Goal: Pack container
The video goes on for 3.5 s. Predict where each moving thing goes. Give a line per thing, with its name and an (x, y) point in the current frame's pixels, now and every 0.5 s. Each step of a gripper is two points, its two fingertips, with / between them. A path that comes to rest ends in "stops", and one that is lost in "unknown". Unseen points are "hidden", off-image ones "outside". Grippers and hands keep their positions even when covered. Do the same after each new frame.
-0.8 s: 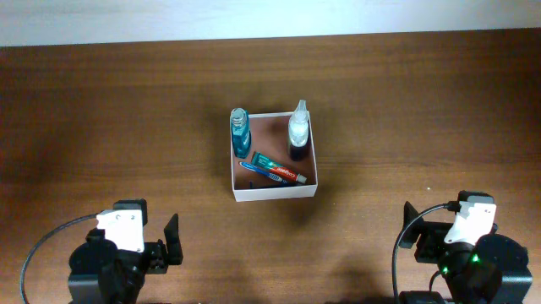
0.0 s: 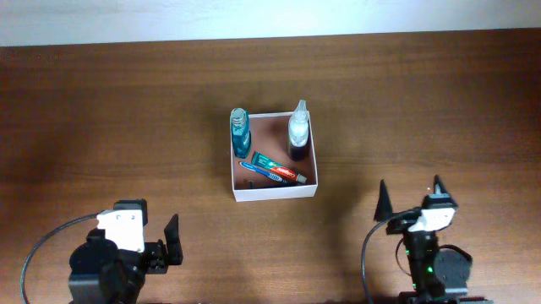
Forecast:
robot's left gripper: (126, 218)/(176, 218) (126, 218)/(176, 218) (126, 218)/(176, 218) (126, 203)/(176, 203) (137, 193)/(183, 194) stops

